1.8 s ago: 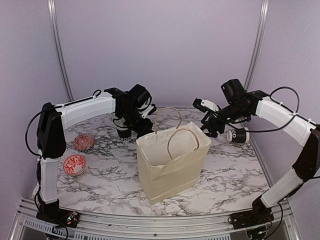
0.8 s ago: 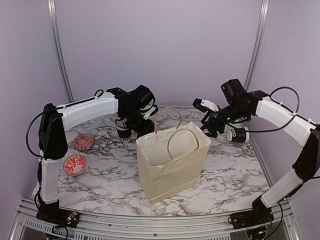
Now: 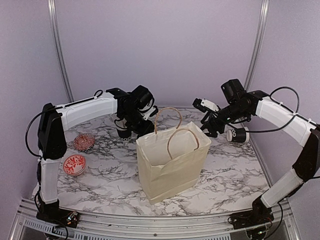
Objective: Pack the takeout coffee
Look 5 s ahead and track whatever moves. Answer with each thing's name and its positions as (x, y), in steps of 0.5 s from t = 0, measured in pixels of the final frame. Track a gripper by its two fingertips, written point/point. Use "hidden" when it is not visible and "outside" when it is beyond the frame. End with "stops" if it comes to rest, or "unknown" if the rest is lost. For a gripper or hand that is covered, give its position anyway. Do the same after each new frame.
robot's left gripper: (140, 132)/(151, 138) (132, 135)/(143, 140) (137, 133)/(148, 139) (138, 137)/(149, 143) (140, 137)/(148, 142) (138, 134)/(149, 140) (141, 133)/(152, 140) (142, 134)/(150, 139) (133, 130)/(143, 136) (124, 118)/(139, 126) (122, 104)/(141, 113)
robot's right gripper: (198, 133)/(202, 123) (198, 134)/(201, 124) (197, 134)/(201, 124) (197, 134)/(201, 124) (197, 135)/(201, 125) (197, 135)/(201, 125) (197, 135)/(201, 125) (197, 135)/(201, 125) (197, 133)/(201, 123) (187, 124)/(187, 111) (175, 125)/(175, 124)

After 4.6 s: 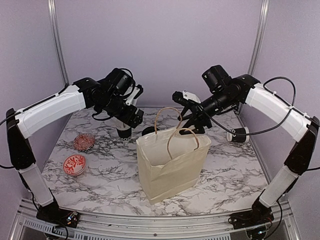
cream paper bag with handles: (171, 161) (172, 158) (178, 150) (179, 150) (179, 150) (179, 150) (178, 151) (178, 151) (178, 152) (176, 153) (171, 156)
black lidded coffee cup: (150, 139) (150, 139) (150, 139) (150, 139) (148, 140) (147, 140) (146, 140) (145, 141) (141, 144) (127, 152) (122, 154)
robot's left gripper: (123, 112)/(141, 122) (124, 99)/(143, 107) (139, 110)/(153, 117) (140, 125)/(154, 134) (144, 129)/(156, 138) (143, 129)/(155, 138) (141, 128)/(154, 138) (139, 129)/(153, 138) (137, 132)/(149, 139) (120, 139)/(133, 147) (115, 143)/(128, 152)
robot's right gripper: (181, 132)/(180, 119) (176, 126)/(176, 126) (205, 131)/(205, 131) (207, 132)/(207, 132) (206, 132)/(206, 132) (206, 132)/(206, 132) (206, 132)/(206, 132) (205, 132)/(205, 132) (205, 133)/(205, 133) (204, 134)/(204, 133) (196, 135)/(196, 135)

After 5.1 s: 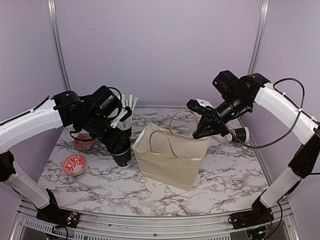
cream paper bag with handles: (170, 156) (170, 164) (171, 168) (171, 169) (171, 169) (170, 169) (167, 171) (167, 177) (167, 184) (166, 188) (161, 191)
black lidded coffee cup: (121, 154) (122, 118) (153, 150) (154, 158) (156, 158) (156, 165) (155, 167) (154, 178) hidden hidden (149, 180)
brown cardboard cup carrier: hidden (166, 170) (164, 172) (164, 173) (164, 173) (164, 174) (166, 176) (166, 178) (167, 180) (167, 181) (166, 184)
robot's left gripper: (113, 137)/(126, 146) (95, 91)/(105, 102) (141, 129)/(146, 151) (143, 135)/(146, 163) (155, 141)/(160, 167) (159, 151)/(162, 175) (157, 152)/(160, 174) (156, 165)/(157, 188) (152, 174)/(153, 196) (150, 174)/(152, 197) (149, 176)/(151, 197)
robot's right gripper: (194, 137)/(194, 137) (185, 147)/(185, 147) (183, 147)/(182, 147) (181, 148)/(181, 147) (180, 148)/(180, 147) (180, 148)/(180, 147) (184, 151)/(178, 143) (186, 132)/(181, 122) (175, 140)/(174, 133) (169, 153)/(170, 147) (166, 161)/(168, 156)

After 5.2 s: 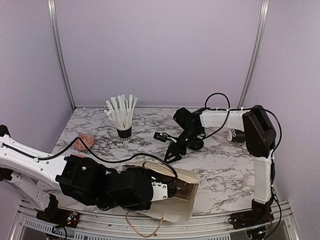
cream paper bag with handles: (160, 191) (159, 192) (157, 192) (156, 193) (153, 195) (152, 192) (159, 186) (164, 183) (166, 182) stops
black lidded coffee cup: (149, 180) (149, 180) (149, 180) (149, 180) (148, 183) (146, 186) (153, 186) (157, 185) (158, 186) (155, 187) (152, 188)
brown cardboard cup carrier: (166, 185) (166, 185) (165, 186) (164, 187) (160, 190) (159, 192) (164, 194) (165, 195) hidden hidden hidden
robot's left gripper: (150, 175)/(152, 196) (150, 172)/(151, 192) (151, 170)/(153, 190) (150, 172)/(152, 191) (149, 172)/(151, 192) (148, 175)/(149, 195) (155, 174)/(156, 193) (159, 173)/(161, 191) (161, 173)/(163, 190) (158, 168)/(162, 192) (161, 145)/(169, 168)
robot's right gripper: (165, 163)/(166, 158) (163, 168)/(164, 163) (162, 172)/(163, 168) (162, 173)/(162, 169) (160, 179)/(160, 175) (163, 173)/(164, 168) (177, 148)/(180, 142) (188, 147)/(189, 141) (189, 148)/(190, 141) (188, 145)/(190, 138) (191, 134)/(193, 127)

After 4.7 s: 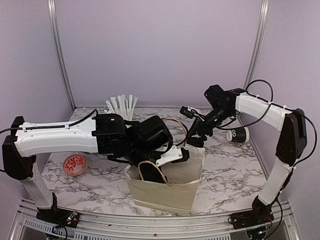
cream paper bag with handles: (165, 179) (164, 180) (163, 181) (162, 182) (162, 182) (163, 180) (164, 167) stops
black lidded coffee cup: (153, 187) (151, 189) (149, 192) (149, 194) (149, 194) (149, 194) hidden (150, 179) stops
robot's left gripper: (160, 161)/(165, 185) (162, 141)/(170, 163) (162, 131)/(169, 151) (160, 126)/(167, 143) (150, 110)/(161, 125) (162, 124)/(162, 124) (159, 111)/(159, 111) (146, 110)/(155, 120) (112, 99)/(124, 104) (112, 106)/(122, 108) (116, 109)/(120, 110)
robot's right gripper: (188, 141)/(189, 135) (192, 130)/(195, 124) (192, 128)/(195, 122) (192, 125)/(194, 119) (194, 123)/(196, 117) (194, 125)/(196, 119) (194, 125)/(196, 119) (194, 127)/(196, 121) stops

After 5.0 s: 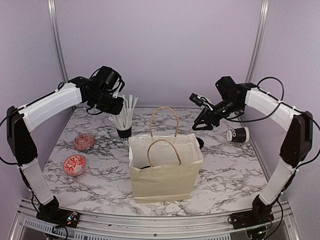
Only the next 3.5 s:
white wrapped straw: (122, 118) (120, 110) (116, 87) (116, 98) (132, 131) (155, 153) (159, 168) (159, 168)
robot's left gripper: (117, 109)/(120, 110) (117, 102)/(117, 102) (97, 66)/(97, 66) (66, 69)/(66, 69) (106, 113)/(106, 113) (155, 135)/(155, 135) (151, 122)/(159, 129) (87, 84)/(104, 88)
robot's right gripper: (193, 129)/(195, 123) (193, 129)/(195, 124) (195, 128)/(197, 123) (196, 130)/(199, 125) (201, 131)/(203, 125) (201, 131)/(203, 125) (206, 119)/(210, 111) (224, 91)/(240, 83)

